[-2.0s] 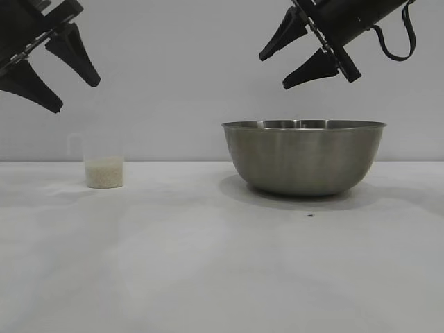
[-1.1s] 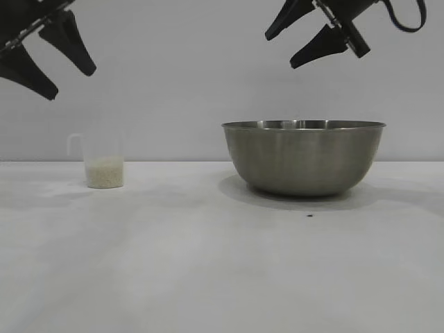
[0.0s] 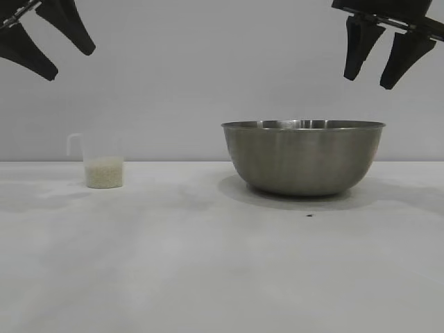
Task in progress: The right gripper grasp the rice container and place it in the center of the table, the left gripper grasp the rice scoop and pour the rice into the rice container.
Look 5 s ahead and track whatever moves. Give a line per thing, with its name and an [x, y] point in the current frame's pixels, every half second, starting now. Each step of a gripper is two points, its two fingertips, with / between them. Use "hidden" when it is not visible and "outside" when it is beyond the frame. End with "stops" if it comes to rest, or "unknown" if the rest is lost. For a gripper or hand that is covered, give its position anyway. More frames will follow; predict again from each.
stainless steel bowl: [304, 157] [304, 157] [304, 157] [304, 157] [302, 156] [306, 152] [306, 144] [275, 147] [247, 163] [241, 163] [240, 163]
robot's right gripper: [352, 86]/[376, 92] [359, 110]/[383, 116] [356, 131]/[380, 140] [355, 159]/[371, 166] [361, 166]/[365, 167] [363, 168]/[363, 168] [364, 162]/[364, 162] [334, 162]/[334, 162] [310, 167]/[310, 167] [304, 166]/[304, 166] [304, 166]/[304, 166]

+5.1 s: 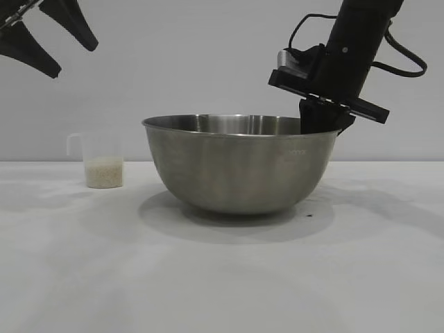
robot's right gripper: [304, 166]/[304, 166] [302, 172]/[302, 172] [288, 167]/[311, 174] [298, 141]/[322, 148] [332, 119]/[356, 123] [386, 101]/[412, 99] [421, 81]/outside outside outside outside outside

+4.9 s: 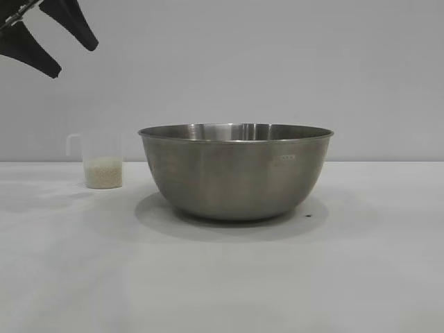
robot's left gripper: [70, 75]/[94, 59] [70, 75]/[94, 59] [71, 76]/[94, 59] [71, 76]/[95, 58] [71, 76]/[95, 58] [71, 76]/[95, 58] [74, 74]/[93, 60] [75, 74]/[95, 59] [57, 61]/[78, 49] [18, 58]/[43, 51] [33, 95]/[60, 89]

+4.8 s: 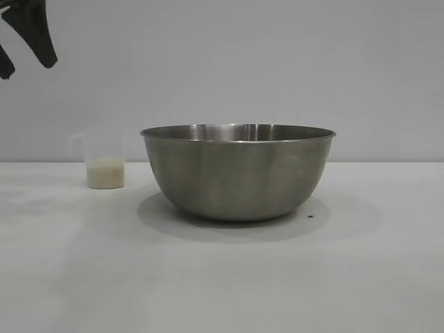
robot's left gripper: [23, 80]/[50, 73] [10, 120]/[39, 116] outside/[26, 116] outside outside/[24, 137] [25, 150]/[51, 149] [34, 154]/[59, 153] [29, 151]/[55, 149] [34, 152]/[59, 151] [40, 164]/[65, 163] [47, 160]/[71, 159]

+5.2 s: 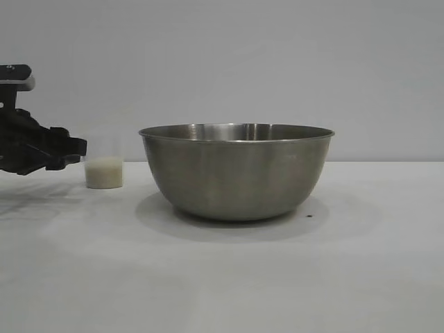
clear plastic rice scoop cup: [102, 160] [102, 160] [99, 160] [98, 160] [97, 160] [96, 148] [95, 131] [94, 105] [122, 83] [173, 82] [200, 77]
robot's left gripper: [49, 162]/[73, 161] [49, 166]/[73, 165] [55, 161]/[68, 160] [55, 158]/[68, 157] [62, 155]/[74, 154] [70, 154]/[70, 154] [71, 146]/[71, 146] [70, 100]/[70, 100] [100, 73]/[100, 73] [161, 75]/[161, 75] [186, 57]/[186, 57]

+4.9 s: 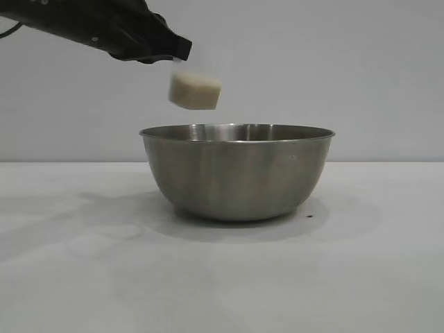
clear plastic rice scoop cup: [198, 76] [210, 82] [208, 83] [209, 81] [211, 71] [212, 61] [216, 57] [219, 83] [219, 83] [219, 82] [223, 81]
robot's left gripper: [183, 58]/[183, 58] [200, 56]/[200, 56] [200, 53]/[200, 53] [209, 51]/[209, 51] [214, 41]/[214, 41] [223, 28]/[223, 28] [235, 24]/[235, 24] [239, 53]/[239, 53] [242, 52]/[242, 52] [243, 52]/[243, 52] [235, 52]/[235, 52]

